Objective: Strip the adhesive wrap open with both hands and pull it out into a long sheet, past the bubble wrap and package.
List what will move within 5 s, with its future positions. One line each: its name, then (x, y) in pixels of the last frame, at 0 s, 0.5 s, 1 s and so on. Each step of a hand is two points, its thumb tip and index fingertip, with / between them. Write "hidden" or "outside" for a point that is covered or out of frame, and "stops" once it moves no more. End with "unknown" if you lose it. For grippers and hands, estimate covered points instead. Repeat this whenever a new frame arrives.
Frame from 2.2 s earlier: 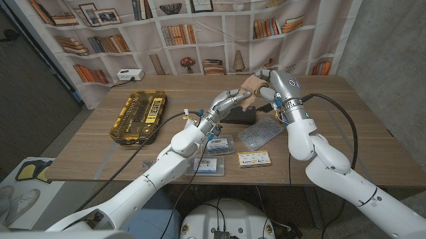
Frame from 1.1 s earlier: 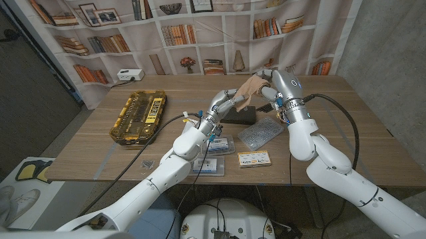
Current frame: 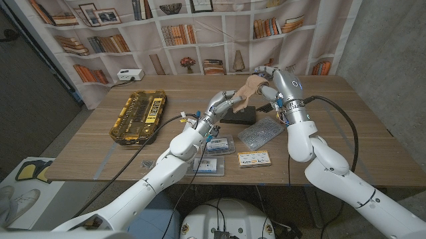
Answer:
left robot hand: (242, 98)/(239, 93) (241, 99)/(238, 93) (241, 99)/(238, 94) (239, 103)/(236, 98) (236, 106)/(233, 101) (234, 108)/(232, 102) (232, 108)/(229, 102) (228, 108)/(225, 104) (222, 108)/(220, 103) (215, 110)/(214, 105) (206, 111)/(204, 107)
right robot hand: (260, 87)/(255, 71) (260, 86)/(256, 69) (262, 86)/(259, 68) (266, 86)/(264, 69) (271, 86)/(268, 69) (277, 86)/(274, 70) (283, 86)/(280, 70) (286, 86)/(284, 69) (290, 86)/(288, 69) (293, 86)/(290, 69) (295, 86)/(292, 69)

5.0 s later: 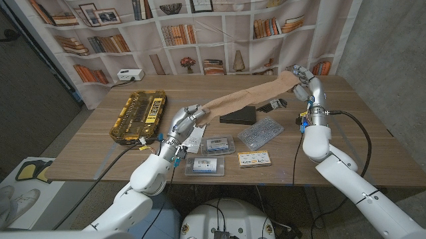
tan adhesive wrap: (249, 97) (247, 97) (247, 97) (247, 98) (248, 99) (247, 101) (247, 103) stops
left robot hand: (206, 111)/(204, 107) (200, 113)/(199, 108) (197, 114)/(196, 109) (193, 115)/(192, 111) (190, 117)/(188, 113) (186, 122)/(184, 118) (182, 127)/(180, 122) (180, 131)/(178, 125) (177, 133)/(175, 129) (174, 136)/(173, 131) (172, 137)/(171, 133)
right robot hand: (295, 86)/(292, 69) (295, 86)/(292, 68) (298, 84)/(294, 68) (301, 84)/(301, 68) (303, 84)/(305, 68) (305, 85)/(306, 69) (308, 86)/(308, 70) (311, 86)/(311, 70) (311, 84)/(311, 68) (313, 83)/(313, 68) (316, 82)/(317, 67)

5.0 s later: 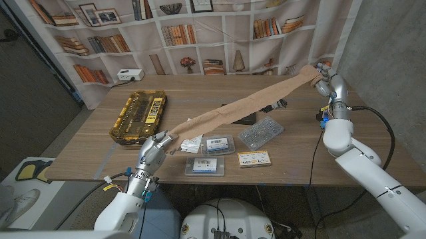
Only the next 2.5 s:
left robot hand: (172, 137)/(171, 133) (170, 137)/(169, 133) (169, 141)/(167, 136) (166, 143)/(165, 138) (164, 144)/(163, 139) (163, 145)/(162, 140)

